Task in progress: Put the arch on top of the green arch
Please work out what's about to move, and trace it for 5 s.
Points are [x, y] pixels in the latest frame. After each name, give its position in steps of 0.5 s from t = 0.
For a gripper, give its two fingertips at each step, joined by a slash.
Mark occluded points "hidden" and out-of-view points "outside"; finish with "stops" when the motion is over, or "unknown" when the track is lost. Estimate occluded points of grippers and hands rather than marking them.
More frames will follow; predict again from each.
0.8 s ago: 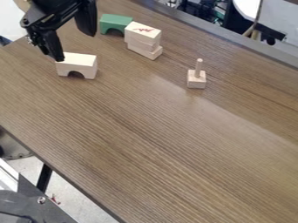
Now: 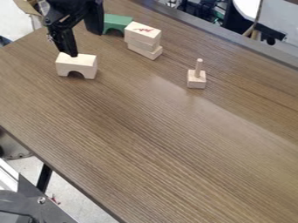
natural wooden arch block: [76, 66] [76, 66] [76, 66] [76, 66] [79, 59] [86, 43] [93, 27] [104, 9] [110, 2] [113, 5] [117, 6]
black robot gripper: [74, 55]/[99, 34] [69, 60]/[90, 38] [65, 64]/[82, 43] [64, 68]/[79, 48] [69, 64]/[81, 45] [76, 46]/[86, 32] [84, 29]/[91, 19] [95, 12]/[102, 4] [101, 4]/[108, 0] [105, 8]/[112, 0] [110, 7]/[116, 0]

